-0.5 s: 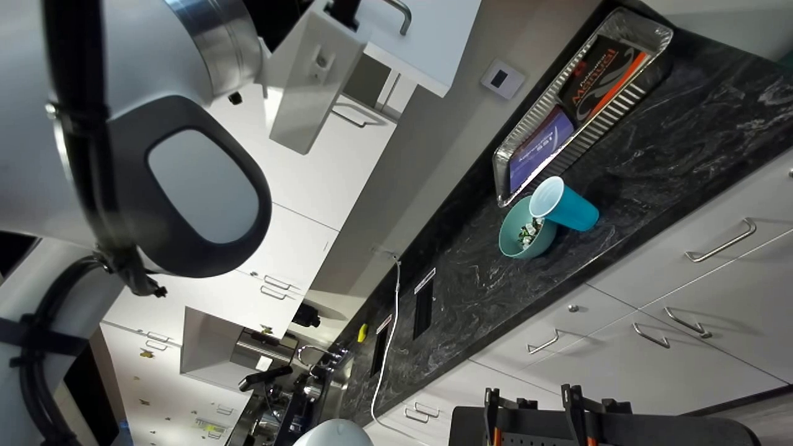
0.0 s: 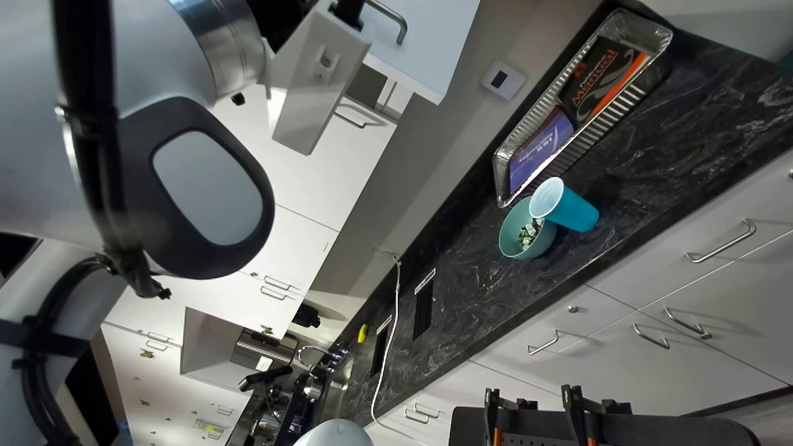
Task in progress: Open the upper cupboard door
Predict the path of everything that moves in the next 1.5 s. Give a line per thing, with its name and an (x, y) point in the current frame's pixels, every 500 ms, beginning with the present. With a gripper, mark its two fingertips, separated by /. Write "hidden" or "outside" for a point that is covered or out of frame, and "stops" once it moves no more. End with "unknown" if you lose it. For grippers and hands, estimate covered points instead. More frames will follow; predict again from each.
gripper: outside outside/(333, 11) outside outside

